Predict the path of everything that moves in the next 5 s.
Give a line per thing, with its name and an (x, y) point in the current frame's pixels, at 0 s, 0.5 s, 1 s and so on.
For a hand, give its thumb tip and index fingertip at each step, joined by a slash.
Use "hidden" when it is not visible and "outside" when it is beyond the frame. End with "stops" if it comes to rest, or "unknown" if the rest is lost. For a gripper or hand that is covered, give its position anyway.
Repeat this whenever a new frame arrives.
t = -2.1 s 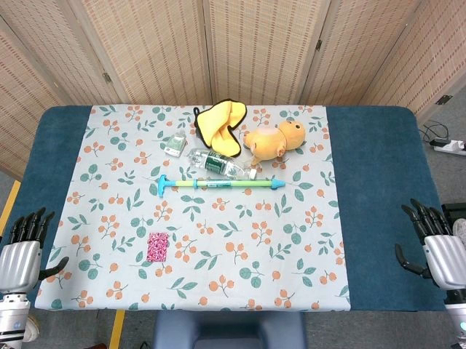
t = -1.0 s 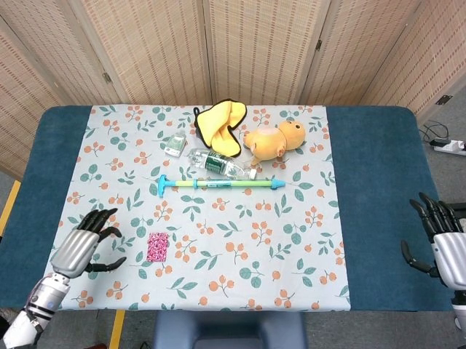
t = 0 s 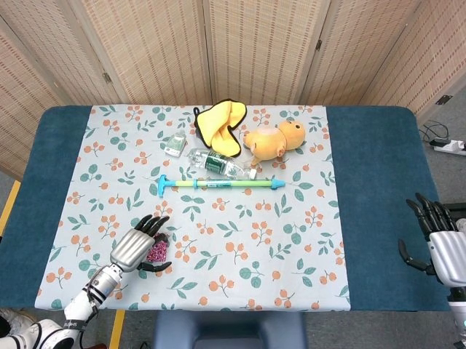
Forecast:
pink patterned playing card: (157, 247) (157, 247) (148, 247) (133, 248) (133, 248) (133, 248) (132, 248) (130, 248) stops
pink patterned playing card: (157, 247) (157, 247) (154, 247) (149, 247) (149, 247) (147, 247) (143, 248) (140, 248) stops
left robot hand: (171, 263)/(167, 244) (170, 265)/(164, 245) (159, 264)/(153, 245) (150, 264)/(142, 246) (161, 263)/(153, 245) (163, 264)/(155, 247) (156, 263)/(149, 246) (148, 262)/(140, 246) (139, 262)/(130, 246) (133, 261)/(124, 247) (142, 260)/(133, 244)

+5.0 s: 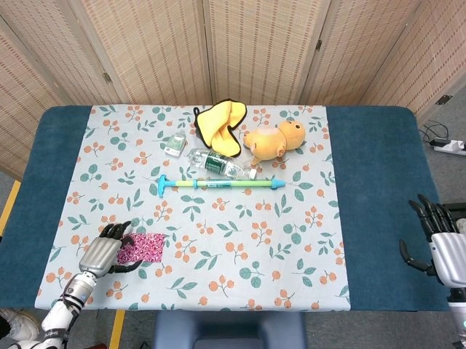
pink patterned playing card: (127, 249) (127, 249) (115, 252) (107, 254) (103, 254) stops
pink patterned playing card: (138, 248) (137, 248) (128, 250) (127, 250) (127, 250) hidden hidden hidden hidden hidden (127, 250)
pink patterned playing card: (154, 248) (154, 248) (154, 248) (154, 248) (154, 248) (154, 248) (154, 248) (154, 248) (153, 248) (136, 247) (107, 248)
left robot hand: (142, 260)/(133, 244) (143, 262)/(135, 247) (131, 264)/(123, 248) (122, 265)/(113, 250) (118, 264)/(117, 240) (132, 263)/(140, 230) (148, 264)/(158, 231) (147, 264)/(157, 232) (146, 264)/(155, 232) (132, 262)/(138, 232) (105, 264)/(106, 234)

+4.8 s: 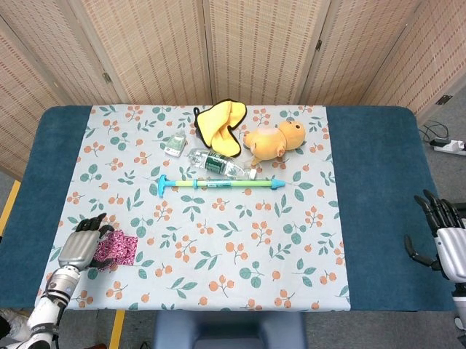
pink patterned playing card: (112, 246) (100, 252) stops
left robot hand: (111, 261)/(114, 230) (95, 268)/(95, 238) (99, 270)/(96, 241) (100, 270)/(98, 241) (102, 271)/(100, 239) (106, 269)/(106, 233) (115, 269)/(121, 234) (122, 270)/(131, 234) (122, 267)/(130, 234) (122, 265)/(130, 235) (120, 267)/(124, 238)

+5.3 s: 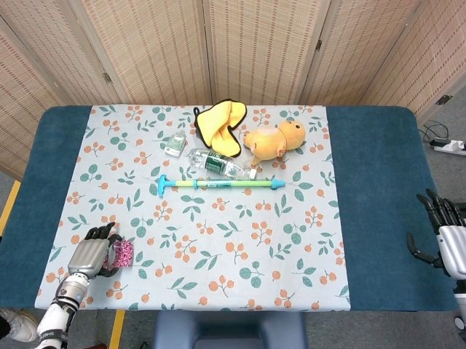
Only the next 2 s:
pink patterned playing card: (122, 254) (108, 252) (100, 256) stops
left robot hand: (118, 268)/(121, 239) (106, 268)/(106, 238) (98, 272)/(96, 241) (98, 273)/(97, 242) (99, 273)/(98, 238)

